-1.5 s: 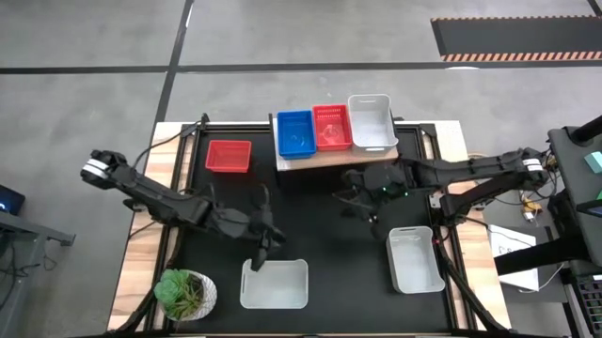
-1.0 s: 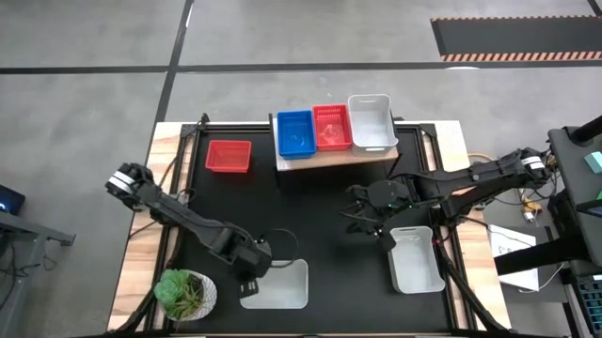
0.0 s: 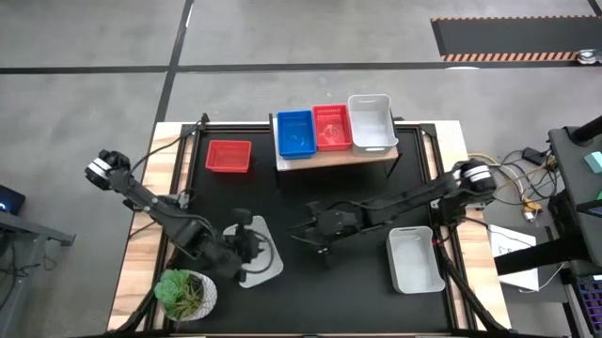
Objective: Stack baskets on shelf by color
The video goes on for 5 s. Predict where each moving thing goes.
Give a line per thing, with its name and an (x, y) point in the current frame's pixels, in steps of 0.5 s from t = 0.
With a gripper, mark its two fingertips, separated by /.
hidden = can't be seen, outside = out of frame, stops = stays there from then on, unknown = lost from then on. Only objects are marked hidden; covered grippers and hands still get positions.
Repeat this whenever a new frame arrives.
white plastic basket: (252, 252) (251, 252) (251, 252) (251, 252) (253, 259) (277, 260) (309, 217) (347, 149) (367, 119) (373, 106) (375, 105)
left gripper: (241, 253)/(243, 250) (241, 252)/(243, 248) (242, 251)/(243, 247) (243, 250)/(244, 245) (249, 252)/(249, 233) (254, 244)/(253, 222) (256, 239)/(255, 220) stops
right gripper: (293, 238)/(290, 229) (282, 250)/(279, 238) (271, 261)/(269, 247) (263, 268)/(261, 255) (269, 268)/(267, 262) (297, 263)/(295, 258) (336, 228)/(334, 223) (369, 166)/(368, 161) (374, 140)/(373, 136) (376, 128)/(375, 125) (377, 129)/(377, 125)

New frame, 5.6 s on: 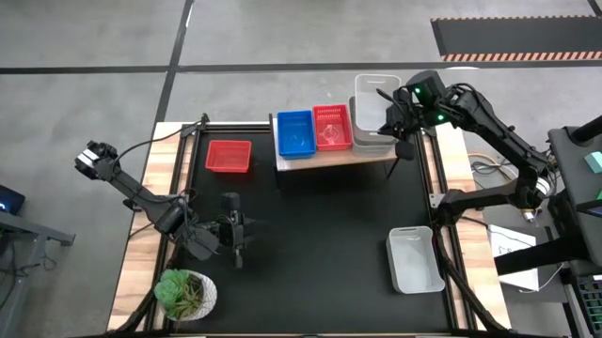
right gripper: (380, 133)/(379, 130) (380, 134)/(379, 130) (379, 134)/(378, 131) (378, 132)/(377, 128) (379, 126)/(378, 122) (375, 130)/(374, 126) (375, 133)/(374, 129) (372, 124)/(370, 120) (369, 113)/(365, 108) (365, 102)/(360, 95) (367, 108)/(361, 97)

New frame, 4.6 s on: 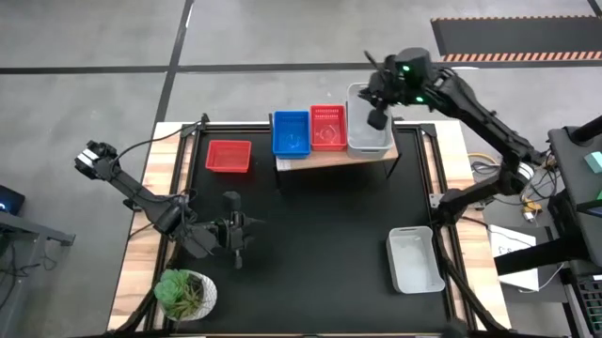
left gripper: (261, 238)/(263, 222) (259, 234)/(263, 218) (247, 208)/(251, 195) (241, 193)/(243, 182) (240, 189)/(239, 179) (240, 189)/(239, 179) (244, 192)/(243, 184) (246, 194)/(245, 185) (247, 194)/(246, 186) (251, 196)/(250, 187) (255, 194)/(254, 181)
right gripper: (364, 100)/(359, 93) (367, 110)/(362, 98) (360, 115)/(355, 105) (353, 117)/(350, 111) (349, 118)/(346, 115) (347, 115)/(345, 111) (355, 110)/(352, 106) (355, 109)/(351, 104) (353, 109)/(347, 102) (364, 110)/(357, 99) (388, 129)/(383, 116)

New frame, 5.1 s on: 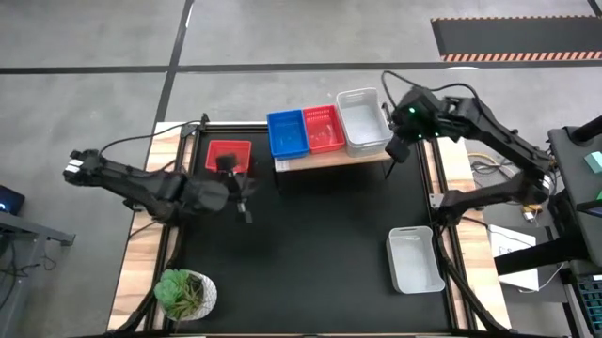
red plastic basket: (229, 156) (229, 156) (229, 156) (229, 156) (228, 157) (221, 164) (219, 177) (225, 189) (246, 209) (273, 229) (276, 232)
left gripper: (256, 193)/(254, 179) (246, 172)/(245, 155) (225, 169)/(228, 152) (222, 171)/(224, 158) (224, 171)/(225, 164) (218, 177)/(219, 173) (217, 189)/(218, 186) (221, 203)/(222, 199) (241, 224)/(242, 220) (268, 243)/(269, 239) (269, 246)/(271, 240)
right gripper: (392, 133)/(388, 120) (392, 137)/(388, 126) (403, 143)/(400, 133) (404, 155)/(401, 148) (401, 164)/(398, 159) (402, 169)/(400, 165) (403, 171)/(401, 168) (403, 174)/(401, 170) (401, 183)/(399, 180) (394, 201)/(392, 196) (360, 223)/(355, 216)

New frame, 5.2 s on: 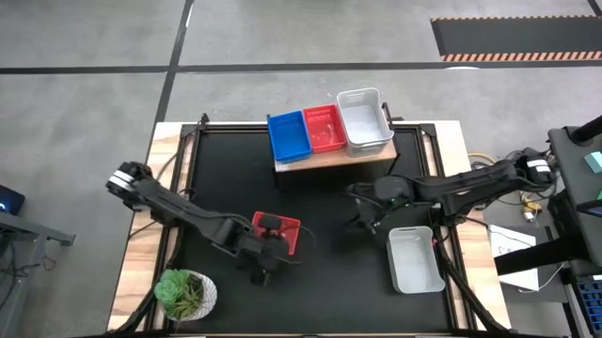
red plastic basket: (276, 233) (277, 233) (277, 234) (296, 215) (328, 184) (345, 165) (341, 166) (338, 166) stops
left gripper: (266, 247)/(269, 237) (262, 234)/(263, 229) (263, 233)/(264, 228) (270, 218)/(270, 209) (281, 193)/(280, 178) (290, 175)/(288, 158) (296, 168)/(294, 154) (300, 161)/(299, 150) (297, 159)/(296, 152) stops
right gripper: (349, 230)/(344, 221) (315, 228)/(309, 212) (296, 238)/(293, 228) (309, 224)/(308, 216) (344, 193)/(342, 187) (362, 175)/(361, 170) (356, 176)/(355, 171) (351, 177)/(350, 172) stops

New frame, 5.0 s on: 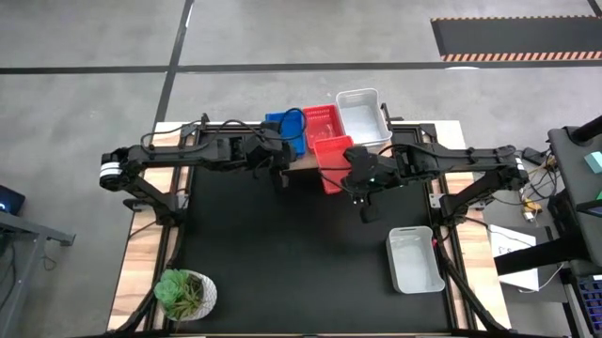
red plastic basket: (336, 164) (321, 131) (321, 126) (321, 123) (322, 129) stops
left gripper: (293, 160)/(292, 154) (288, 167)/(286, 154) (284, 167)/(278, 156) (281, 166)/(272, 158) (283, 167)/(273, 159) (284, 168)/(274, 159) (284, 181)/(279, 170) (286, 204)/(285, 192) (289, 219)/(289, 209) stops
right gripper: (349, 175)/(348, 170) (334, 146)/(333, 142) (329, 140)/(327, 136) (326, 137)/(323, 134) (329, 142)/(322, 138) (326, 137)/(315, 132) (327, 148)/(316, 142) (354, 208)/(343, 200) (392, 271)/(384, 259) (420, 296)/(418, 282) (417, 293)/(415, 286)

